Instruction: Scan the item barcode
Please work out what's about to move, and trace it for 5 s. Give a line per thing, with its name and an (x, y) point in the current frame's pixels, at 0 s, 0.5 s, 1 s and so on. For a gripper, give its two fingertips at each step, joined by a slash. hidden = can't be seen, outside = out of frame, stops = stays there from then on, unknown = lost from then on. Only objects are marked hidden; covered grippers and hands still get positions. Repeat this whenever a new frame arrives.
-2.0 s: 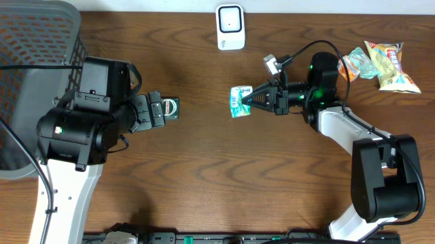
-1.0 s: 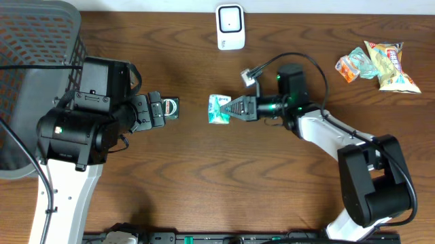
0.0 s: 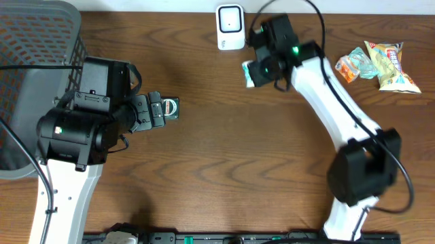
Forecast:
teal and white tissue pack: (250, 74) hidden hidden hidden hidden (378, 65) (378, 66) hidden (377, 68) stops
robot's right gripper: (256, 71)/(256, 71) (253, 26)/(253, 26) (241, 10)/(241, 10) (237, 9)/(237, 9) (244, 11)/(244, 11) (360, 32)/(360, 32) (367, 51)/(402, 52) (320, 43)/(351, 45) (239, 51)/(263, 48) (185, 75)/(211, 64) (173, 79)/(201, 70)

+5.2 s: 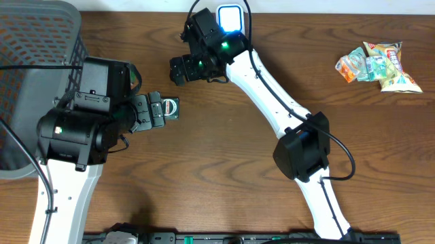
small dark green box with white ring label: (169, 108) (169, 108) (169, 108) (169, 108) (169, 108) (169, 108) (187, 108) (214, 107) (217, 108) hidden hidden
robot's right gripper: (172, 77)/(201, 73) (175, 85)/(205, 85) (160, 93)/(189, 94) (152, 101)/(180, 101) (153, 106)/(182, 104) (159, 105)/(184, 103) (183, 101)/(207, 101) (211, 89)/(237, 92) (215, 109)/(222, 110) (216, 126)/(216, 126) (225, 114)/(225, 114)

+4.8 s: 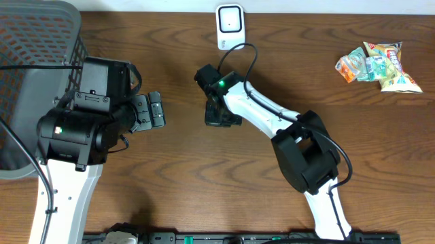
small dark green box with white ring label: hidden (217, 89) (217, 89) (217, 89) (219, 90) (225, 96) (227, 98) (230, 99) (233, 101) stops
robot's right gripper: (221, 123)/(221, 123) (228, 96)/(228, 96) (218, 67)/(219, 67) (200, 77)/(201, 77) (207, 82)/(208, 82) (218, 94)/(219, 94) (214, 87)/(216, 87) (215, 90)/(215, 90) (221, 98)/(222, 98) (219, 85)/(239, 86) (225, 82)/(256, 86)

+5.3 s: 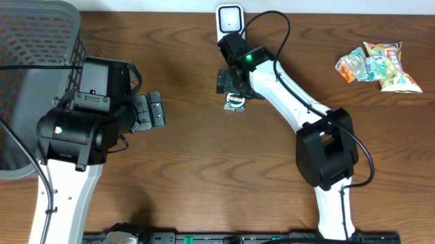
robot's right gripper: (225, 88)/(254, 92) (226, 87)/(251, 92) (223, 88)/(253, 93) (224, 88)/(253, 94) (223, 88)/(252, 96) (225, 95)/(251, 102) (225, 100)/(248, 106) (227, 101)/(246, 106) (227, 101)/(245, 106) (228, 101)/(245, 106) (221, 99)/(237, 106)

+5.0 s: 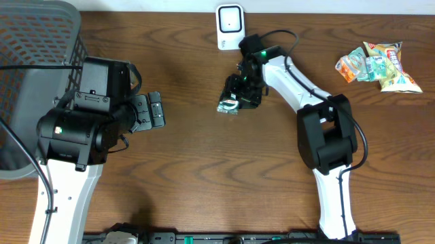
small dark green box with white ring label: (229, 103) (223, 102) (222, 102) (222, 102) (224, 103) (225, 103) (229, 103) (222, 101) (222, 84) (221, 62) (220, 48)
robot's right gripper: (221, 99)/(237, 106) (223, 94)/(238, 103) (212, 99)/(239, 105) (214, 95)/(240, 102) (215, 99)/(236, 104) (217, 100)/(233, 104) (221, 99)/(235, 105) (212, 95)/(223, 103) (217, 72)/(221, 86) (218, 41)/(220, 59) (217, 37)/(219, 54)

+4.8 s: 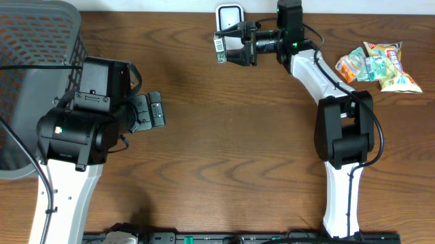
small dark green box with white ring label: (220, 49) (219, 47) (214, 42) (220, 33) hidden (188, 72) (188, 72) (188, 72) (188, 72) hidden (186, 73)
robot's right gripper: (217, 37)/(219, 55) (216, 35)/(218, 52) (211, 30)/(214, 44) (216, 23)/(225, 31) (220, 8)/(239, 10) (220, 2)/(242, 3) (162, 59)/(190, 49) (182, 68)/(208, 60) (171, 49)/(199, 36) (173, 76)/(196, 61) (179, 76)/(190, 68)

